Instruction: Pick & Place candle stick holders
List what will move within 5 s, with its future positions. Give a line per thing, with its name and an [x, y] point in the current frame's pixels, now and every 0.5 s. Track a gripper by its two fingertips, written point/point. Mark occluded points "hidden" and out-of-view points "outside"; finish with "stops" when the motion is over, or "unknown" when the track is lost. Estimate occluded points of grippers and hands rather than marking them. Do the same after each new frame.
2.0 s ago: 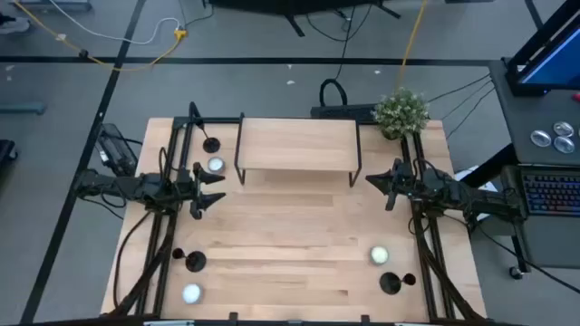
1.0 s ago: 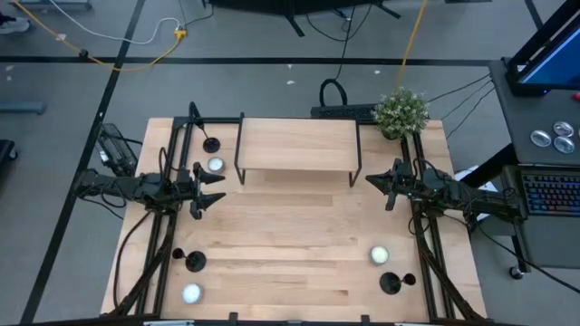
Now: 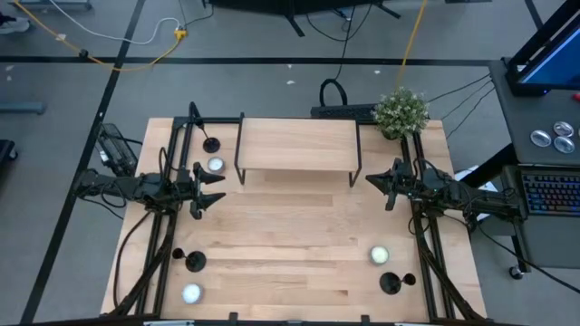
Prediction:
robot's left gripper: [226, 178]/[226, 194] [226, 178]/[226, 194] [217, 168]/[212, 182] [202, 138]/[213, 148] [180, 129]/[196, 133] [191, 124]/[207, 130] [187, 119]/[203, 123] [189, 120]/[203, 126] [188, 119]/[203, 125] [186, 116]/[203, 121] [184, 115]/[201, 120]

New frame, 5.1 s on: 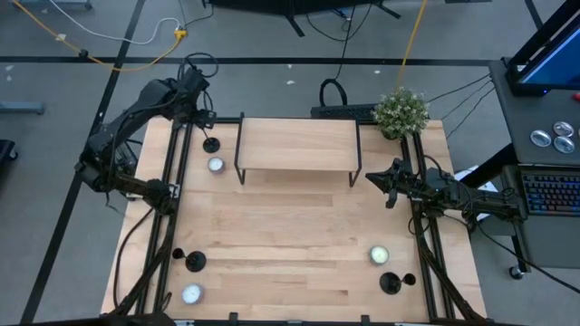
black candlestick holder: [207, 137] [207, 137] [207, 137] [206, 137] [206, 124] [201, 111] [198, 102] [228, 101] [280, 135] [298, 161] [303, 168]
robot's left gripper: [184, 114]/[201, 119] [181, 116]/[198, 122] [183, 119]/[200, 125] [191, 122]/[196, 124] [194, 122]/[195, 123] [188, 109]/[188, 109] [198, 101]/[198, 101] [220, 92]/[220, 92] [267, 131]/[267, 131] [286, 154]/[286, 154] [289, 157]/[289, 157]
robot's right gripper: [366, 175]/[366, 175] [366, 175]/[366, 175] [366, 175]/[366, 175] [366, 175]/[366, 175] [366, 175]/[366, 175] [366, 175]/[366, 175] [367, 174]/[367, 174] [368, 169]/[368, 169] [358, 163]/[358, 163] [322, 164]/[322, 164] [301, 169]/[302, 162]

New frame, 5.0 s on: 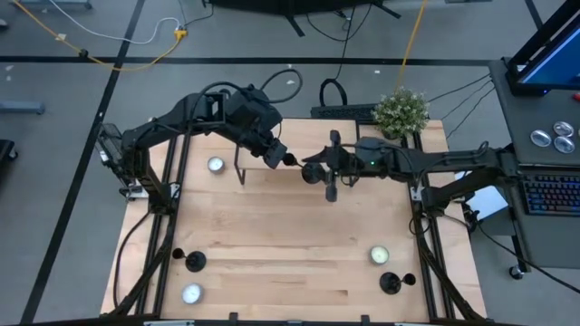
black candlestick holder: [303, 168] [308, 170] [312, 172] [310, 171] [309, 171] [307, 172] [307, 166] [320, 146] [332, 126] [343, 110] [343, 113]
robot's left gripper: [289, 157]/[289, 157] [294, 159]/[294, 159] [298, 160]/[298, 160] [296, 160]/[296, 160] [296, 160]/[296, 160] [298, 156]/[300, 157] [294, 147]/[299, 152] [260, 121]/[267, 130] [243, 122]/[250, 130] [227, 133]/[233, 139] [213, 140]/[218, 145]
robot's right gripper: [301, 169]/[302, 162] [300, 170]/[302, 160] [301, 171]/[303, 161] [301, 169]/[302, 163] [302, 167]/[302, 166] [302, 165]/[302, 165] [303, 159]/[303, 159] [318, 115]/[318, 115] [332, 100]/[333, 100] [346, 103]/[346, 103] [347, 106]/[347, 106]

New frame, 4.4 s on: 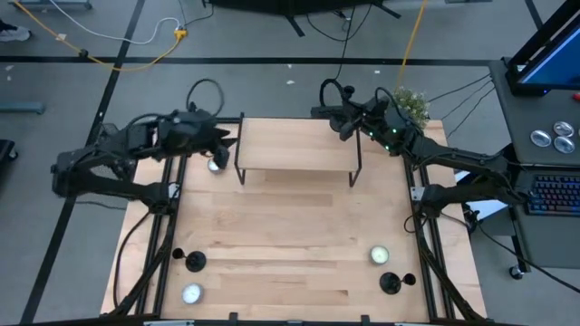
robot's left gripper: [231, 131]/[237, 138] [215, 139]/[220, 145] [211, 140]/[216, 146] [212, 140]/[216, 146] [212, 140]/[216, 146] [212, 140]/[216, 146] [214, 144]/[218, 151] [214, 146]/[218, 152] [224, 182]/[227, 189] [187, 224]/[195, 230] [167, 243]/[176, 248]
robot's right gripper: [344, 102]/[344, 101] [347, 105]/[347, 105] [347, 107]/[348, 107] [344, 109]/[344, 108] [342, 110]/[346, 108] [343, 116]/[352, 111] [352, 130]/[358, 124] [359, 137]/[360, 136] [359, 140]/[359, 140] [359, 150]/[359, 150] [364, 157]/[364, 157]

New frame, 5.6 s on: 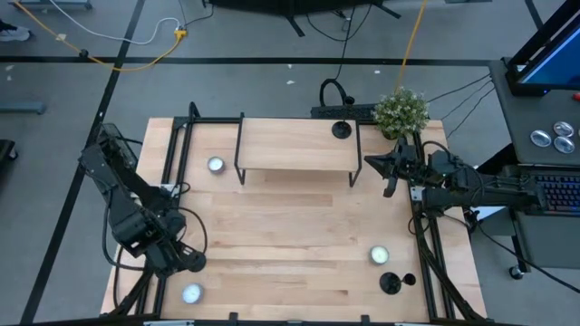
black candlestick holder: [189, 260] [189, 260] [208, 254] [277, 234] [311, 223] [317, 215] [323, 208] [327, 203] [328, 203] [328, 204] [333, 184]
robot's left gripper: [165, 247]/[174, 252] [172, 251]/[180, 256] [200, 248]/[201, 248] [268, 224]/[269, 224] [300, 210]/[301, 211] [311, 194]/[311, 194] [312, 193]/[312, 194] [312, 193]/[312, 193] [313, 195]/[314, 195] [313, 192]/[315, 196] [293, 173]/[299, 185]
robot's right gripper: [364, 158]/[364, 158] [364, 158]/[364, 158] [363, 159]/[363, 159] [355, 184]/[355, 184] [344, 200]/[342, 197] [327, 206]/[325, 196] [317, 205]/[317, 194] [314, 202]/[314, 194] [314, 199]/[314, 198] [315, 198]/[315, 198] [321, 183]/[321, 182]

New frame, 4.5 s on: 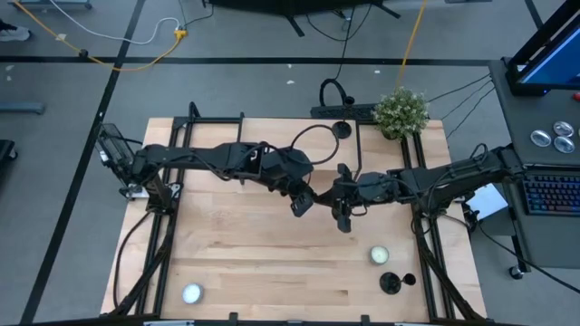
black candlestick holder: [328, 204] [333, 184] [339, 164] [344, 144] [345, 145] [346, 143] [346, 140] stops
robot's left gripper: [313, 192]/[315, 196] [293, 173]/[299, 185] [254, 158]/[263, 171] [240, 160]/[248, 170] [221, 153]/[227, 163] [205, 146]/[210, 156] stops
robot's right gripper: [315, 198]/[315, 198] [321, 183]/[321, 182] [338, 139]/[338, 139] [343, 133]/[344, 133] [344, 133]/[345, 133] [340, 134]/[341, 133] [344, 130]/[344, 129] [344, 129]/[345, 129] [343, 130]/[346, 128] [341, 131]/[348, 126] [342, 132]/[354, 125]

